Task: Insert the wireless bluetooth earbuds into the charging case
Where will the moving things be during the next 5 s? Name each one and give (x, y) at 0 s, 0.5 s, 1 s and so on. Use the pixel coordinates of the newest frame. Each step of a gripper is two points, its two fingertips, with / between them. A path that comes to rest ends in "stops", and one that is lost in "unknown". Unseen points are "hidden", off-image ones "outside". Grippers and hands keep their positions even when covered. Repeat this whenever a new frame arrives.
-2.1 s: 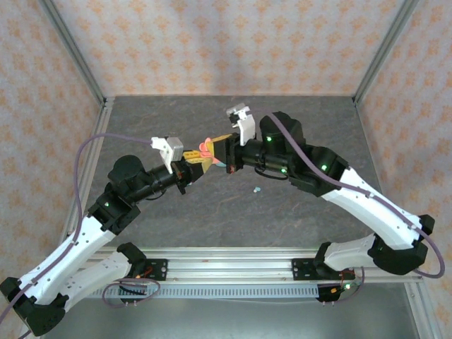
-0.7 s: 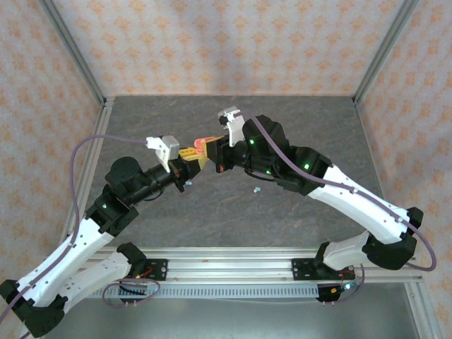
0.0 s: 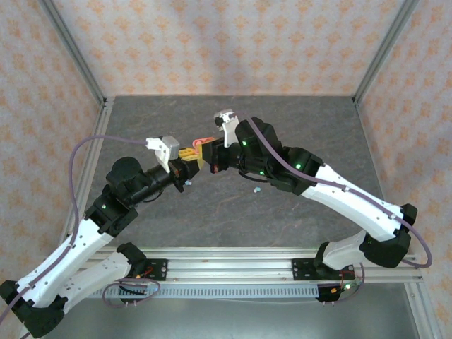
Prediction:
robot's right gripper: (201, 147)/(201, 147) (200, 150)/(201, 149) (198, 151)/(201, 150) (196, 153)/(202, 150) (195, 154)/(202, 151) (197, 152)/(206, 149) (205, 140)/(209, 139) (194, 149)/(195, 149) (195, 153)/(195, 153) (199, 152)/(199, 152) (205, 138)/(205, 138)

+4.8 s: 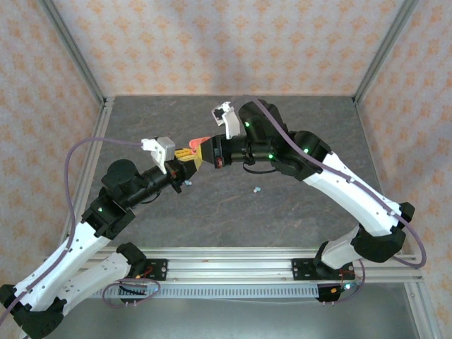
pink charging case: (201, 148) (203, 149) (212, 150) stops
robot's left gripper: (197, 152)/(199, 154) (199, 153)/(201, 155) (206, 152)/(208, 155) stops
robot's right gripper: (198, 151)/(198, 151) (227, 118)/(234, 120) (210, 134)/(213, 136) (210, 136)/(212, 137) (212, 138)/(216, 140) (222, 142)/(231, 140) (215, 148)/(226, 146) (213, 143)/(225, 141) (220, 132)/(234, 132) (216, 144)/(226, 145) (203, 151)/(213, 152)

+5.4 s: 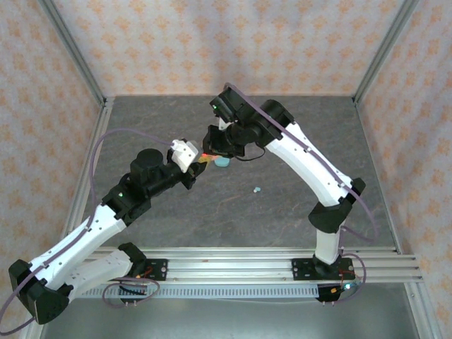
pink charging case: (210, 152) (210, 152) (210, 152) (209, 154) (206, 157) (202, 161) (205, 162) (210, 162) (216, 162) stops
pink earbud: (206, 155) (215, 150) (224, 145) (226, 151) (217, 173) (208, 195) (205, 204) stops
pink earbud: hidden hidden hidden (214, 155) (211, 159) (208, 162) (210, 164) (215, 163) (221, 163) stops
robot's left gripper: (206, 153)/(208, 156) (205, 155)/(208, 157) (205, 155)/(208, 158) (203, 158)/(205, 160) (199, 160)/(201, 163) (194, 162)/(196, 165) (206, 163)/(208, 166) (211, 165)/(213, 168) stops
robot's right gripper: (206, 152)/(212, 153) (210, 152)/(210, 152) (214, 143)/(214, 143) (254, 152)/(254, 152) (250, 188)/(250, 188) (245, 183)/(250, 185) (230, 140)/(239, 140) (223, 159)/(232, 156) (223, 164)/(232, 161) (222, 164)/(226, 163) (224, 162)/(226, 161)

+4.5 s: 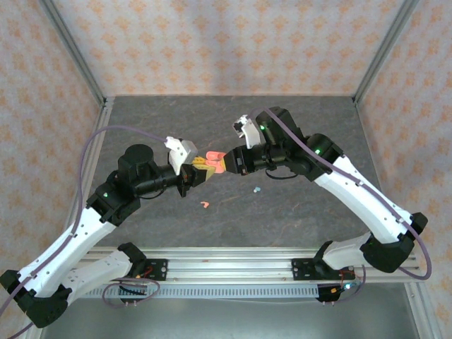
robot's right gripper: (223, 164)/(226, 163) (224, 161)/(226, 161) (225, 155)/(228, 154) (219, 159)/(226, 157) (217, 163)/(225, 161) (222, 164)/(226, 163) (228, 158)/(231, 157) (228, 151)/(231, 150) (218, 148)/(221, 148) (216, 153)/(219, 153) (211, 157)/(216, 156)

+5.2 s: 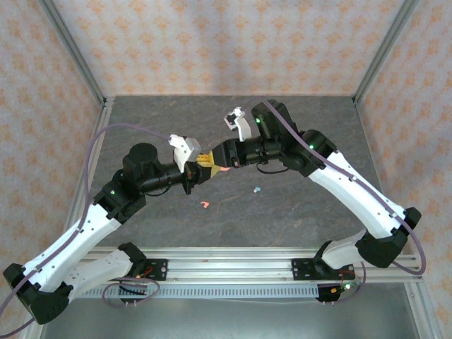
pink charging case: (220, 160) (217, 156) (214, 153) (212, 150) (211, 148) (215, 148) (215, 148) (215, 151) stops
robot's left gripper: (215, 161)/(217, 164) (215, 162)/(217, 164) (209, 158)/(211, 160) (206, 150)/(208, 153) (208, 149)/(210, 151) (210, 149)/(212, 152) (211, 151)/(213, 154) (211, 153)/(213, 156) stops
robot's right gripper: (210, 158)/(216, 157) (212, 157)/(219, 156) (217, 147)/(226, 148) (214, 142)/(222, 146) (207, 142)/(218, 146) (207, 147)/(219, 151) (206, 148)/(217, 151) (209, 149)/(214, 151) (210, 151)/(214, 152) (216, 149)/(218, 149) (214, 149)/(216, 149)

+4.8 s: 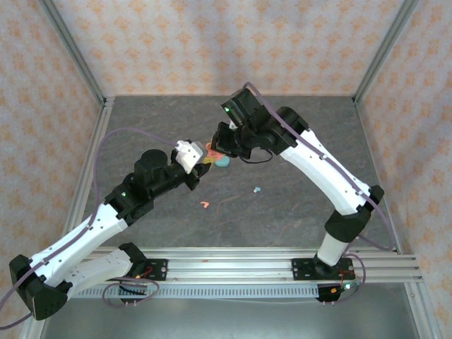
pink charging case: (215, 152) (220, 155) (219, 159) (204, 161) (186, 162) (183, 164) (181, 166) stops
pink earbud: hidden hidden (221, 152) (238, 162) (225, 192) stops
robot's left gripper: (210, 154)/(212, 157) (214, 157)/(216, 160) (215, 162)/(217, 165) (198, 164)/(201, 167) (181, 166)/(183, 168) (177, 167)/(180, 169) (177, 170)/(180, 172) (175, 172)/(178, 174) stops
robot's right gripper: (214, 148)/(216, 148) (214, 152)/(215, 152) (226, 144)/(227, 144) (241, 162)/(242, 162) (226, 191)/(226, 191) (225, 190)/(232, 190) (232, 180)/(241, 179) (217, 189)/(226, 187) (222, 190)/(229, 188) (225, 193)/(230, 193) (227, 194)/(229, 195)

